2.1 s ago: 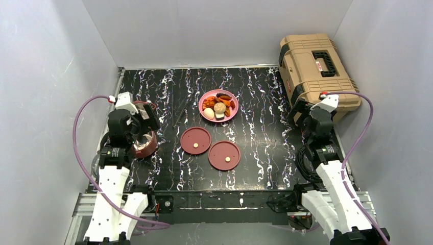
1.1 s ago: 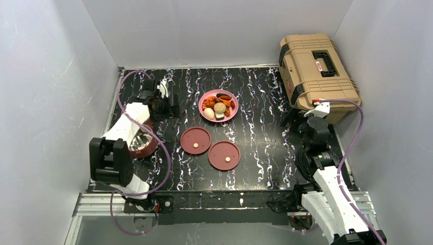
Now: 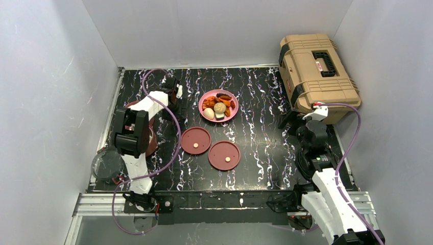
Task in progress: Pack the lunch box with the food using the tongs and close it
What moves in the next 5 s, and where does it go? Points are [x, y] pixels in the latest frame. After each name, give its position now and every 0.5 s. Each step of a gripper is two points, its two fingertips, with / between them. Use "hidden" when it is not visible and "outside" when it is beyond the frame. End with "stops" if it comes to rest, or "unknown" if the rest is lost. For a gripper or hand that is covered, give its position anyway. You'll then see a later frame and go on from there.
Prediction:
metal tongs: [182, 112] [182, 112] [182, 112] [183, 107] [183, 103] [184, 101] [190, 108] [194, 118] stops
robot's left gripper: [170, 119]/[182, 121] [173, 116]/[183, 118] [174, 113]/[182, 115] [176, 107]/[183, 108] [172, 104]/[180, 105] [170, 108]/[177, 109] [176, 123]/[183, 125] [179, 128]/[185, 130] [181, 130]/[187, 131] [183, 128]/[189, 129] [184, 129]/[190, 130]
robot's right gripper: [281, 114]/[299, 119] [279, 114]/[296, 119] [277, 115]/[294, 120] [277, 115]/[294, 120] [277, 115]/[294, 121] [276, 118]/[293, 123] [277, 119]/[294, 122] [276, 119]/[294, 123] stops

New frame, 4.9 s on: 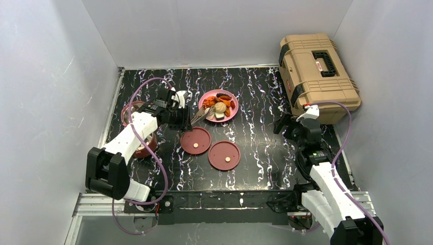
metal tongs: [197, 119] [195, 118] [195, 117] [195, 114] [190, 111] [166, 109] [141, 113] [138, 119] [137, 120] [139, 119] [165, 117]
white egg: [209, 112] [205, 109] [205, 108] [206, 105] [200, 102] [173, 96] [142, 99] [139, 105] [141, 112] [143, 113] hidden
robot's left gripper: [185, 129]/[191, 130] [181, 128]/[187, 130] [183, 130]/[188, 131] [183, 124]/[189, 125] [179, 122]/[185, 123] [155, 123]/[161, 122] [132, 126]/[138, 124] [130, 129]/[136, 127] [131, 131]/[139, 128] [132, 129]/[140, 127] [154, 126]/[162, 127]

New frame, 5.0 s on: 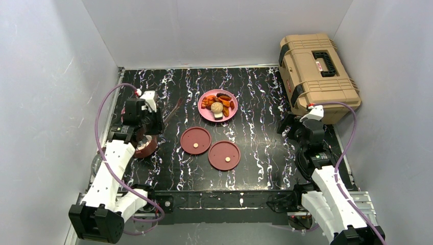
metal tongs: [168, 116] [187, 121] [196, 121] [201, 118] [203, 116] [204, 115] [203, 113] [199, 107] [183, 108] [153, 116] [140, 130]
round tan bun: [216, 108] [216, 108] [216, 108] [216, 108] [216, 107] [216, 107] [215, 104] [211, 97] [194, 94] [159, 100] [141, 116]
robot's left gripper: [156, 126]/[163, 127] [173, 130]/[179, 132] [182, 129]/[188, 131] [185, 121]/[191, 124] [187, 122]/[194, 125] [189, 120]/[195, 123] [188, 119]/[193, 121] [186, 118]/[192, 120] [168, 114]/[174, 115] [142, 129]/[149, 128] [129, 143]/[136, 142]

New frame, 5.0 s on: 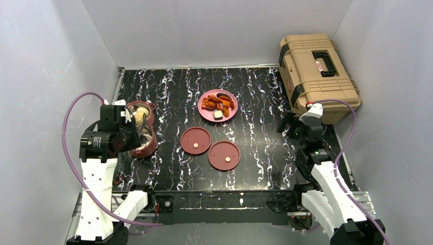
metal tongs: [139, 131] [138, 139] [138, 143] [137, 140] [145, 133] [172, 126] [195, 120] [200, 112] [204, 106] stops
round tan bun: [140, 117] [141, 127] [143, 136] [145, 142] stops
robot's left gripper: [128, 144]/[136, 143] [128, 152]/[136, 151] [130, 156]/[139, 154] [128, 154]/[138, 152] [129, 142]/[137, 141] [160, 135]/[166, 135] [183, 129]/[189, 130] [190, 118]/[197, 117] [194, 115]/[201, 114] [195, 113]/[202, 112] [197, 111]/[203, 110]

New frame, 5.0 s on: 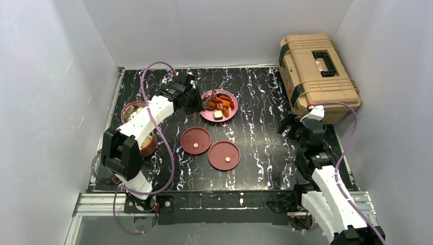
metal tongs: [205, 103] [205, 103] [202, 101] [197, 99] [182, 102] [157, 109] [136, 117] [135, 129] [136, 137] stops
orange-brown food piece: [212, 104] [214, 102] [213, 97] [210, 94] [198, 97] [172, 102] [149, 109] [142, 126] [145, 135] stops
robot's left gripper: [197, 111]/[203, 110] [200, 110]/[204, 109] [197, 108]/[201, 107] [194, 106]/[198, 106] [174, 111]/[178, 111] [151, 117]/[156, 117] [131, 128]/[136, 128] [127, 140]/[133, 139] [129, 147]/[135, 146] [130, 148]/[136, 147] [126, 147]/[135, 146]

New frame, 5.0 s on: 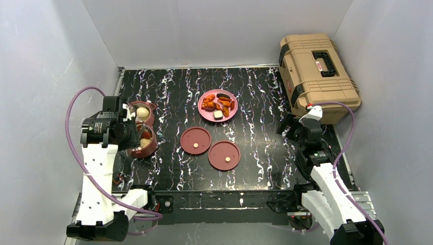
metal tongs: [135, 137] [138, 128] [163, 119] [196, 114] [207, 118] [210, 119] [210, 120] [210, 120] [210, 119] stops
robot's left gripper: [125, 147]/[134, 146] [126, 139]/[134, 138] [158, 124]/[164, 125] [187, 120]/[193, 121] [197, 123]/[205, 125] [200, 124]/[208, 126] [200, 125]/[208, 126] [198, 125]/[205, 127] [199, 125]/[205, 127] [199, 124]/[205, 125] [201, 121]/[207, 122]

